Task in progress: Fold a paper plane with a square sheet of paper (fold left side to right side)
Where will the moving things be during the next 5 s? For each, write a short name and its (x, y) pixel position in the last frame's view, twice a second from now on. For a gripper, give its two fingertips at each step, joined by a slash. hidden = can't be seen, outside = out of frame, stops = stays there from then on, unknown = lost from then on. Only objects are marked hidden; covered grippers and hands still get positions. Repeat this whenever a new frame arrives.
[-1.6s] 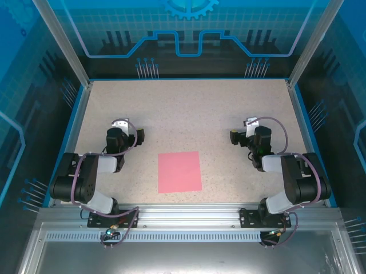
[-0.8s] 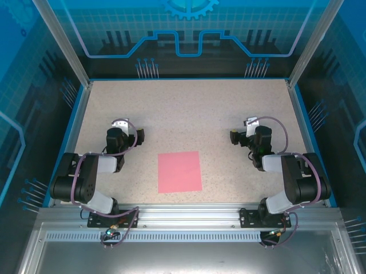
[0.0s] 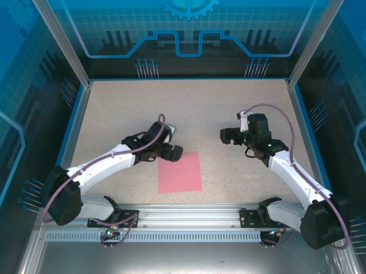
pink square paper sheet: (180, 172) (186, 166) (193, 161) (196, 156) (196, 154) (196, 154) (195, 152) (197, 144) (198, 134) (198, 125) (198, 130)
robot's left gripper: (161, 145)/(178, 151) (175, 169)/(184, 174) (187, 159)/(196, 163) (186, 146)/(195, 148) (180, 155)/(187, 156) (180, 159)/(185, 159) (181, 156)/(186, 156) (167, 133)/(173, 132) (170, 118)/(174, 122) (183, 120)/(184, 125) (183, 128)/(183, 128)
robot's right gripper: (224, 132)/(243, 130) (224, 138)/(243, 137) (225, 139)/(245, 137) (218, 143)/(237, 143) (203, 143)/(221, 143) (198, 147)/(216, 146) (194, 152)/(203, 151) (196, 144)/(198, 144) (201, 127)/(201, 125) (200, 128)/(200, 126) (205, 126)/(213, 120)

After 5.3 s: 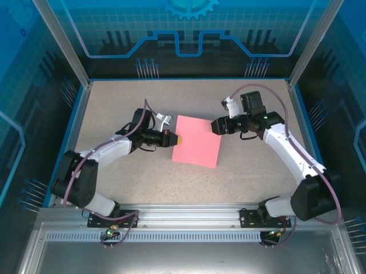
pink square paper sheet: (197, 142) (190, 150) (196, 150) (198, 150) stops
robot's left gripper: (181, 141)/(181, 141) (177, 150)/(177, 149) (182, 145)/(187, 144) (191, 148)/(196, 147) (192, 148)/(195, 147) (185, 149)/(192, 147) (188, 150)/(196, 149) stops
robot's right gripper: (211, 127)/(220, 125) (203, 149)/(203, 149) (203, 149)/(203, 149) (204, 141)/(209, 143) (196, 141)/(199, 142) (204, 143)/(204, 143) (206, 146)/(207, 146) (216, 138)/(222, 140) (220, 141)/(227, 142) (219, 143)/(226, 144) (217, 143)/(224, 144)

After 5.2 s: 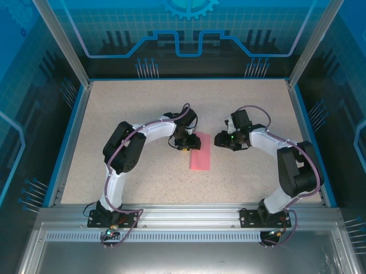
robot's left gripper: (189, 151)/(197, 151) (189, 151)/(198, 151) (189, 151)/(198, 151) (189, 151)/(198, 151) (189, 151)/(198, 151) (189, 151)/(198, 151) (189, 151)/(198, 151) (189, 151)/(198, 151) (189, 151)/(198, 151) (188, 151)/(198, 151) (202, 146)/(206, 145)
robot's right gripper: (216, 143)/(223, 145) (214, 145)/(220, 146) (212, 146)/(218, 148) (212, 145)/(219, 147) (214, 145)/(220, 148) (215, 143)/(221, 146) (214, 145)/(217, 147) (207, 148)/(208, 149) (207, 151)/(209, 152) stops

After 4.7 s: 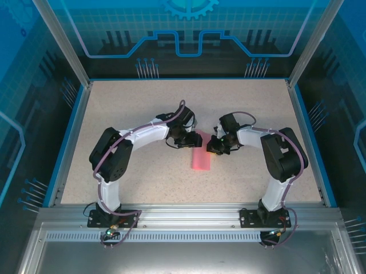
robot's left gripper: (191, 147)/(199, 146) (201, 151)/(205, 150) (195, 152)/(199, 151) (188, 149)/(192, 148) (199, 152)/(203, 152) (198, 154)/(202, 154) (199, 154)/(203, 154) (199, 156)/(203, 156) (199, 166)/(203, 166) (195, 175)/(200, 175) (196, 154)/(200, 153)
robot's right gripper: (208, 152)/(209, 152) (208, 152)/(209, 152) (208, 152)/(209, 152) (208, 152)/(209, 152) (207, 152)/(209, 152) (207, 149)/(208, 150) (202, 139)/(203, 140) (203, 143)/(204, 143) stops

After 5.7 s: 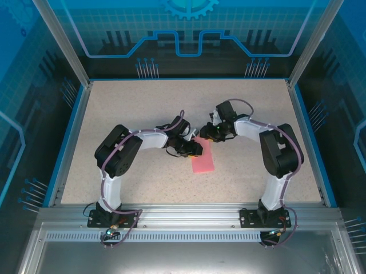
robot's left gripper: (197, 156)/(202, 155) (198, 156)/(203, 156) (199, 153)/(204, 153) (197, 150)/(202, 150) (193, 139)/(198, 138) (189, 133)/(195, 132) (184, 125)/(190, 124) (189, 151)/(195, 150) stops
robot's right gripper: (201, 137)/(205, 138) (207, 157)/(207, 158) (208, 163)/(208, 163) (208, 163)/(208, 163) (208, 163)/(208, 163) (204, 163)/(204, 164) (204, 155)/(213, 157) (209, 151)/(219, 154) (208, 155)/(216, 158) (204, 157)/(211, 159) (203, 161)/(209, 163)

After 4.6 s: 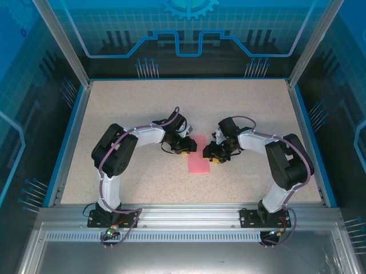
robot's left gripper: (189, 153)/(195, 152) (190, 153)/(195, 152) (190, 153)/(195, 152) (190, 153)/(196, 152) (190, 153)/(196, 152) (190, 153)/(196, 152) (190, 153)/(196, 152) (192, 149)/(198, 148) (183, 141)/(191, 141) (195, 162)/(203, 169) (204, 167)/(214, 178)
robot's right gripper: (204, 158)/(210, 160) (203, 161)/(209, 163) (203, 161)/(210, 163) (200, 160)/(206, 162) (205, 166)/(212, 169) (205, 168)/(211, 170) (203, 166)/(209, 169) (202, 164)/(208, 168) (201, 157)/(207, 160) (200, 144)/(205, 147) (199, 144)/(205, 148)

